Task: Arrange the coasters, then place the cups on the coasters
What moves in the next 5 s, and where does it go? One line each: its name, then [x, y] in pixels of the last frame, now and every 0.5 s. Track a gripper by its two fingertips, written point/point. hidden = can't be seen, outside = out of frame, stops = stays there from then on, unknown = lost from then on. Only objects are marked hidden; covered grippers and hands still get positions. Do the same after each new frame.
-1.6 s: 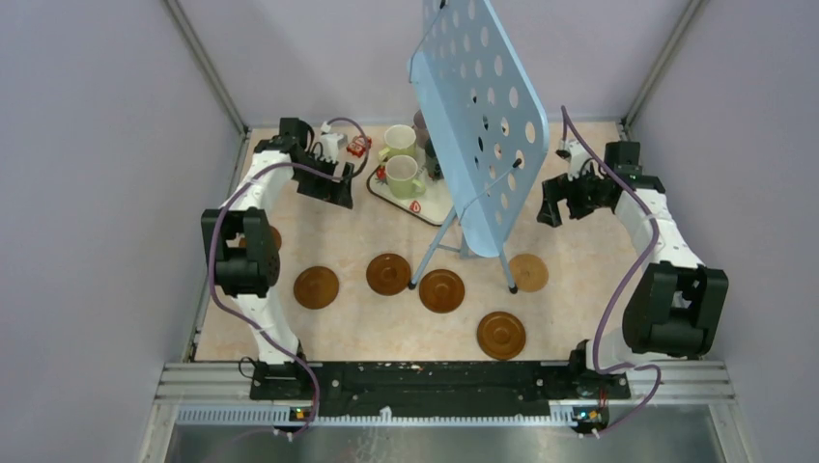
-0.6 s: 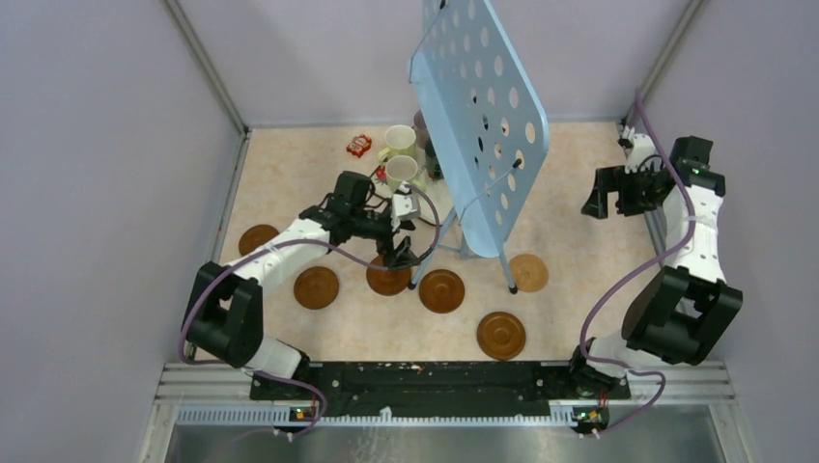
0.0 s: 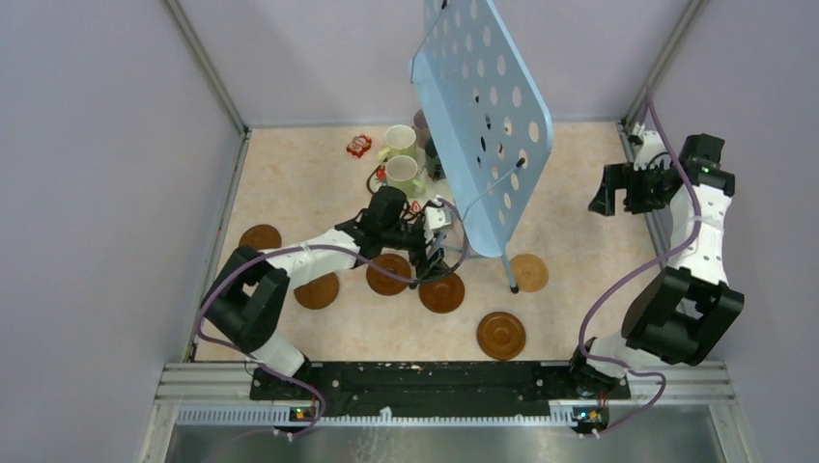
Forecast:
light blue music stand: [481, 141] [508, 136] [535, 131] [584, 118] [625, 105] [645, 97] stops
robot's left gripper: [447, 239]/[453, 271] [469, 238]/[477, 269] [490, 231]/[501, 260] [516, 217]/[529, 244] [534, 196]/[552, 221] [543, 181]/[563, 205] [523, 200]/[541, 225] [522, 208]/[533, 228] [536, 211]/[538, 216] [530, 212]/[532, 215] [540, 201]/[542, 204]
robot's right gripper: [591, 207]/[624, 203] [599, 210]/[632, 206] [606, 210]/[640, 206] [624, 209]/[659, 206] [640, 218]/[676, 216] [632, 236]/[666, 235] [598, 232]/[633, 234] [588, 225]/[610, 230] [586, 221]/[593, 223] [589, 214]/[592, 215] [596, 198]/[598, 199]

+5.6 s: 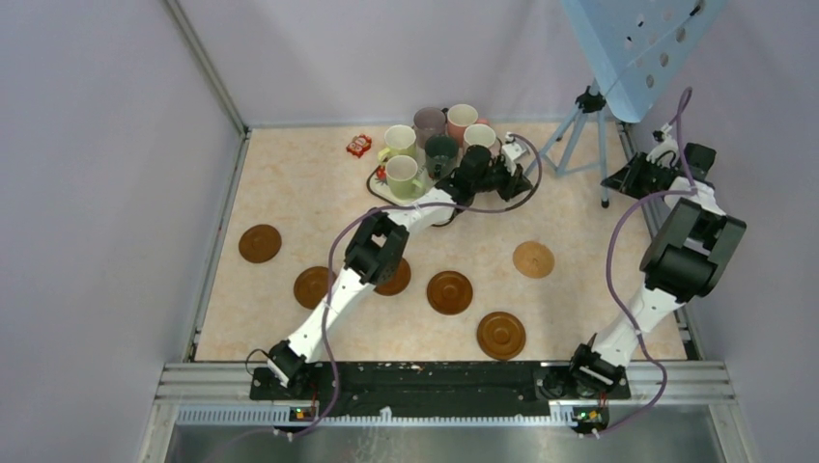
white strawberry-print tray: [434, 176] [434, 176] [434, 176] [434, 176] [434, 176] [431, 176] [426, 176] [417, 177] [412, 178] stops
light green mug: [403, 176] [403, 176] hidden hidden [403, 176] [399, 175] [388, 170] [370, 163] [363, 160] stops
mauve mug: [430, 127] [430, 127] [430, 127] [430, 127] [430, 127] [431, 127] [432, 130] [433, 137] [433, 142] stops
dark green mug: [442, 157] [442, 157] [442, 157] [442, 157] [442, 157] [439, 157] [432, 159] [417, 165] [409, 170] stops
salmon pink mug: [463, 124] [463, 124] [463, 124] [463, 124] [463, 124] [464, 125] [464, 132] [460, 149] [455, 159] stops
pale pink mug: [480, 146] [480, 146] [480, 146] [480, 146] [480, 146] [478, 148] [470, 156] [452, 176] [441, 185] [440, 187] [436, 190]
robot's left gripper: [529, 183]/[531, 185] [510, 186]/[521, 200] [480, 186]/[495, 210] [427, 190]/[444, 211] [460, 189]/[478, 206] [454, 193]/[466, 203] [443, 208]/[443, 208] [407, 219]/[407, 219] [393, 224]/[393, 224] [388, 224]/[388, 224] [379, 220]/[379, 241]
robot's right gripper: [601, 182]/[604, 184] [596, 173]/[605, 176] [583, 201]/[598, 202] [556, 221]/[572, 218] [558, 217]/[576, 214] [559, 217]/[576, 214] [559, 219]/[576, 216] [550, 231]/[568, 226] [546, 237]/[563, 230] [543, 247]/[559, 237] [521, 257]/[535, 243]

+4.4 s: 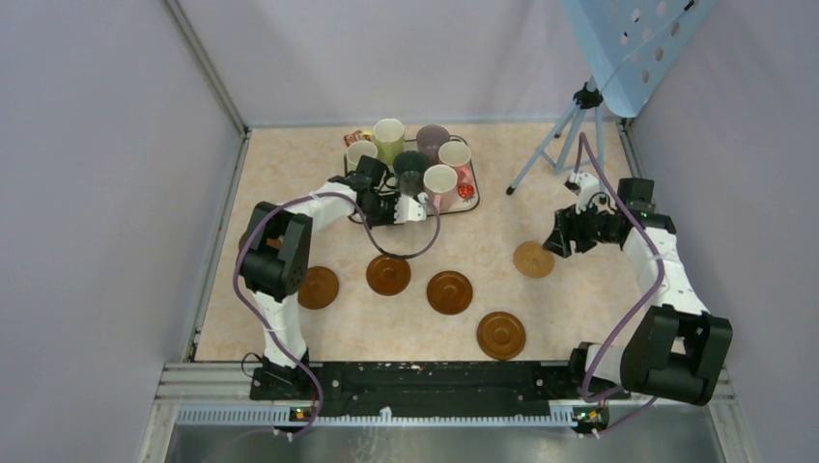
dark brown wooden coaster: [449, 292] [449, 292] [449, 292] [449, 292] [449, 289] [448, 274] [452, 261] stops
robot's left gripper: [390, 224]/[390, 224] [379, 221]/[379, 237] [370, 247]/[379, 275] [367, 252]/[384, 276] [375, 254]/[389, 273] [378, 252]/[386, 260] [381, 244]/[392, 254] [366, 240]/[384, 256] [297, 258]/[315, 277] [298, 267]/[315, 286] [301, 273]/[314, 293]
robot's right gripper: [544, 246]/[561, 237] [525, 256]/[539, 242] [485, 272]/[497, 252] [455, 286]/[465, 264] [446, 281]/[455, 265] [455, 257]/[463, 246] [456, 253]/[465, 242] [455, 249]/[468, 234] [504, 279]/[518, 262] [507, 319]/[515, 291] [502, 327]/[507, 300]

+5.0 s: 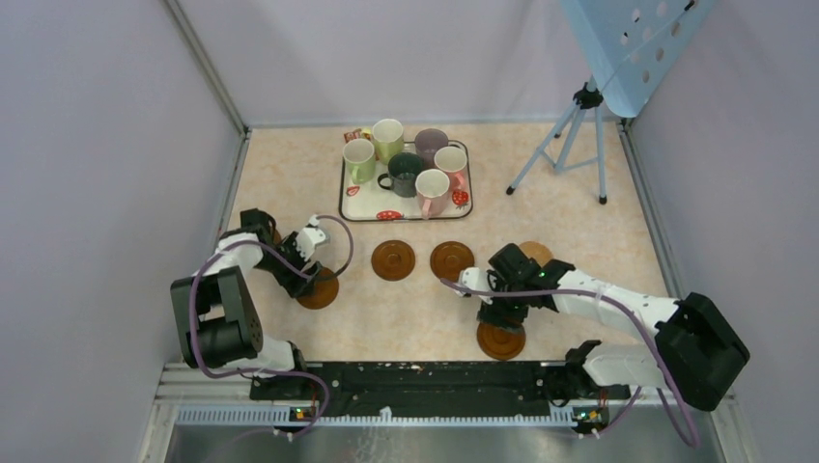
dark brown wooden coaster: [316, 287] [324, 281] [332, 276] [338, 271] [342, 265] stops
dark brown wooden coaster: [500, 335] [505, 305] [510, 275] [515, 264] [516, 264] [512, 262] stops
light tan coaster: [534, 260] [539, 255] [545, 251] [551, 249] stops
robot's left gripper: [301, 272]/[314, 292] [314, 269]/[320, 277] [323, 262]/[329, 268] [334, 255]/[340, 261] [331, 251]/[337, 256] [327, 249]/[333, 255] [321, 246]/[331, 256] [310, 236]/[325, 248] [285, 224]/[306, 234] [275, 226]/[296, 235] [275, 228]/[296, 236]
robot's right gripper: [502, 326]/[507, 300] [501, 297]/[509, 283] [510, 263]/[519, 252] [521, 257]/[530, 248] [517, 257]/[526, 247] [512, 253]/[521, 244] [510, 253]/[519, 243] [507, 256]/[517, 245] [509, 251]/[520, 240] [512, 246]/[522, 236] [515, 245]/[525, 234]

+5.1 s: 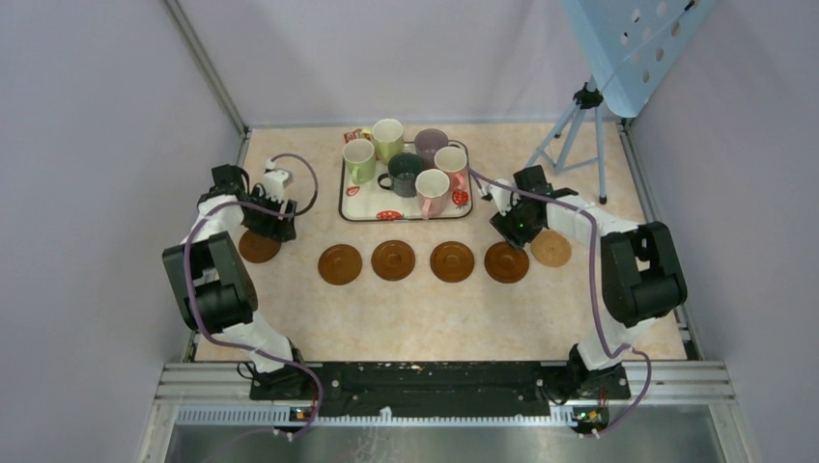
dark brown wooden coaster: [260, 243] [262, 249] [264, 256] [267, 261] [273, 265] stops
light tan coaster: [552, 248] [552, 248] [552, 248] [552, 248] [552, 248] [552, 248] [552, 248] [552, 248] [559, 253] [567, 258] [567, 261]
robot's left gripper: [274, 228]/[295, 236] [262, 231]/[280, 236] [264, 250]/[279, 255] [274, 267]/[285, 274] [284, 272]/[293, 279] [286, 270]/[296, 277] [287, 266]/[301, 276] [276, 222]/[297, 234] [264, 207]/[291, 219] [258, 202]/[287, 214] [252, 195]/[283, 204]
robot's right gripper: [512, 245]/[523, 233] [504, 235]/[517, 222] [516, 235]/[529, 223] [521, 244]/[534, 232] [523, 246]/[537, 235] [523, 246]/[537, 235] [532, 249]/[546, 238] [549, 248]/[562, 240] [557, 253]/[568, 245] [569, 262]/[581, 254] [563, 253]/[578, 243]

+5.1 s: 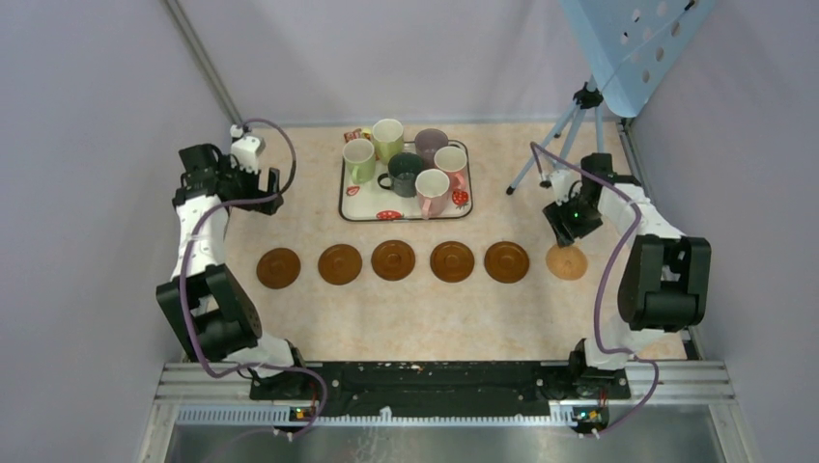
light green mug: [360, 161] [360, 161] [360, 161] [360, 161] [361, 159] [360, 156] [325, 139] [286, 181] [257, 227] [263, 240] [267, 249]
robot's left gripper: [251, 191]/[283, 200] [299, 178]/[327, 190] [337, 177]/[363, 187] [338, 169]/[363, 176] [348, 175]/[361, 179] [353, 176]/[356, 177] [331, 163]/[334, 164] [245, 200]/[249, 201] [252, 254]/[256, 255] [259, 269]/[262, 271] [258, 272]/[262, 274]
robot's right gripper: [561, 245]/[576, 235] [537, 215]/[562, 201] [526, 207]/[553, 196] [496, 198]/[521, 186] [499, 196]/[525, 186] [500, 196]/[526, 185] [499, 196]/[525, 185] [497, 209]/[521, 198] [497, 212]/[521, 201] [499, 215]/[523, 203] [499, 219]/[523, 208]

